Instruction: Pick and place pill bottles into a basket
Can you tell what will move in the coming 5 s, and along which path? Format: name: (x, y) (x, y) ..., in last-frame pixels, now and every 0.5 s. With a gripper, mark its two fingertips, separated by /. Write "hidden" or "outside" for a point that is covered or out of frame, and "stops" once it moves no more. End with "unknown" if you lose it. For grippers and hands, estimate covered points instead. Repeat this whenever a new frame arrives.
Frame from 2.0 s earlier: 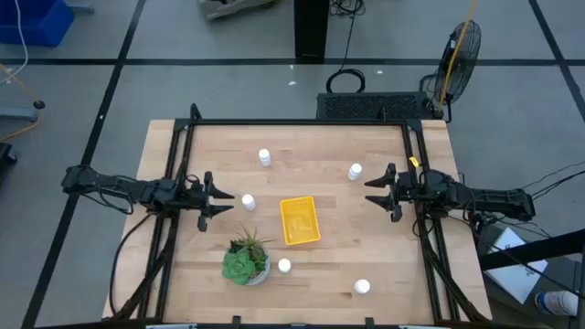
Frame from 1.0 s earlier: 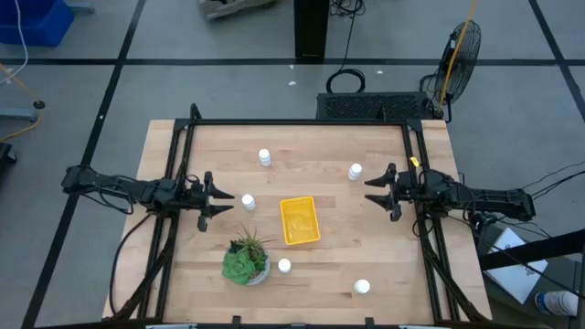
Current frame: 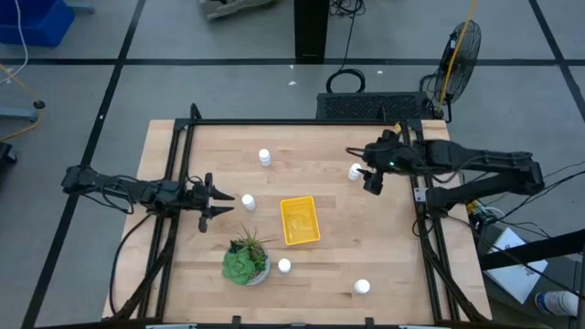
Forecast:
white pill bottle: (355, 171) (355, 171) (355, 171) (355, 171) (355, 171) (355, 171) (355, 171) (353, 171) (353, 172) (349, 171) (341, 169)
robot's right gripper: (357, 167)/(364, 149) (356, 165)/(363, 150) (350, 171)/(357, 157) (354, 175)/(360, 162) (350, 173)/(356, 160) (351, 172)/(357, 158) (351, 173)/(357, 160) (350, 173)/(356, 160) (351, 177)/(357, 164) (350, 175)/(356, 163) (350, 172)/(352, 166)

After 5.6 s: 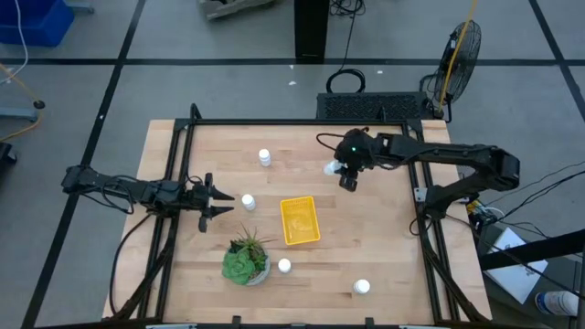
white pill bottle: (333, 167) (313, 188) (305, 208) (303, 217) (303, 208) (307, 206) stops
robot's left gripper: (235, 199)/(234, 208) (235, 199)/(234, 208) (235, 199)/(234, 208) (235, 199)/(234, 208) (235, 199)/(234, 208) (235, 199)/(234, 208) (235, 199)/(234, 208) (235, 199)/(234, 208) (235, 199)/(234, 208) (235, 199)/(234, 208) (230, 180)/(232, 188)
robot's right gripper: (334, 168)/(336, 161) (316, 190)/(317, 181) (308, 209)/(307, 201) (307, 216)/(306, 208) (305, 205)/(304, 198) (309, 206)/(309, 198) (312, 207)/(312, 200) (310, 210)/(310, 202) (309, 214)/(309, 197) (300, 194)/(303, 176) (315, 156)/(320, 134)

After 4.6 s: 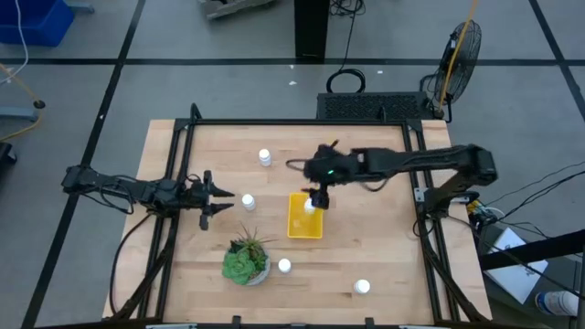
robot's left gripper: (235, 195)/(235, 204) (230, 177)/(232, 186) (233, 172)/(238, 183) (240, 187)/(245, 203) (242, 192)/(246, 208) (242, 192)/(246, 207) (242, 191)/(246, 206) (242, 190)/(246, 206) (243, 192)/(246, 207) (245, 186)/(249, 201) (247, 192)/(250, 207)
robot's right gripper: (301, 186)/(304, 167) (321, 152)/(326, 130) (334, 142)/(341, 119) (339, 124)/(349, 102) (345, 125)/(354, 104) (388, 139)/(398, 122) (381, 156)/(389, 141) (371, 166)/(378, 151) stops

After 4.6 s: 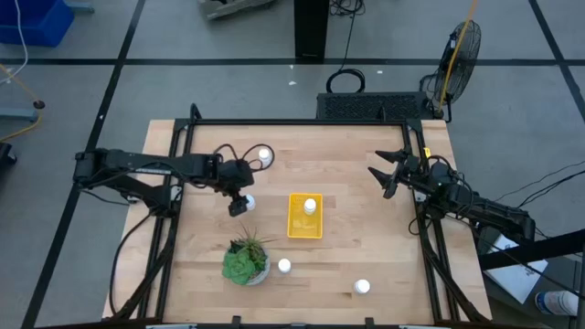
white pill bottle: (249, 202) (249, 202) (249, 202) (249, 203) (252, 204) (265, 204) (283, 208) (294, 225) stops
robot's left gripper: (245, 186)/(249, 201) (247, 193)/(250, 208) (249, 193)/(252, 208) (250, 197)/(251, 206) (252, 197)/(253, 206) (265, 193)/(265, 203) (284, 201)/(283, 211) (296, 217)/(293, 227) (295, 221)/(291, 230) stops

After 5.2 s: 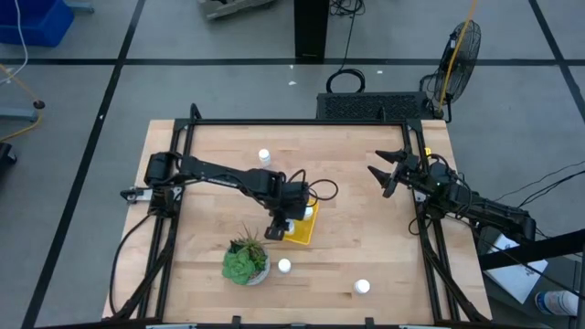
robot's left gripper: (291, 220)/(289, 229) (292, 221)/(289, 232) (296, 218)/(292, 234) (301, 182)/(298, 199) (284, 158)/(286, 172) (270, 143)/(275, 155) (259, 140)/(264, 150) (255, 140)/(259, 146) (259, 145)/(264, 155) (259, 147)/(265, 158) (261, 148)/(266, 159)

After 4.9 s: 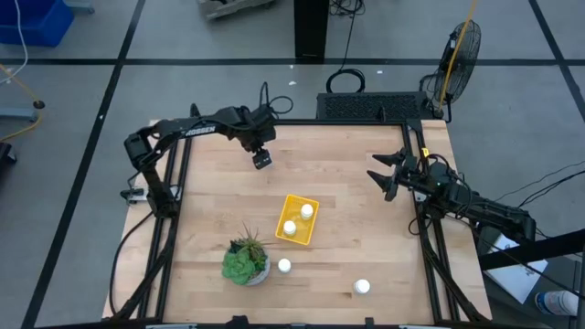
white pill bottle: (264, 157) hidden hidden (264, 157) (269, 162) (276, 176) (283, 191) (290, 206) stops
robot's left gripper: (260, 147)/(266, 158) (263, 152)/(267, 163) (264, 150)/(269, 160) (266, 156)/(268, 164) (269, 156)/(270, 164) (282, 175)/(282, 185) (288, 191)/(287, 201) (290, 197)/(289, 206) stops

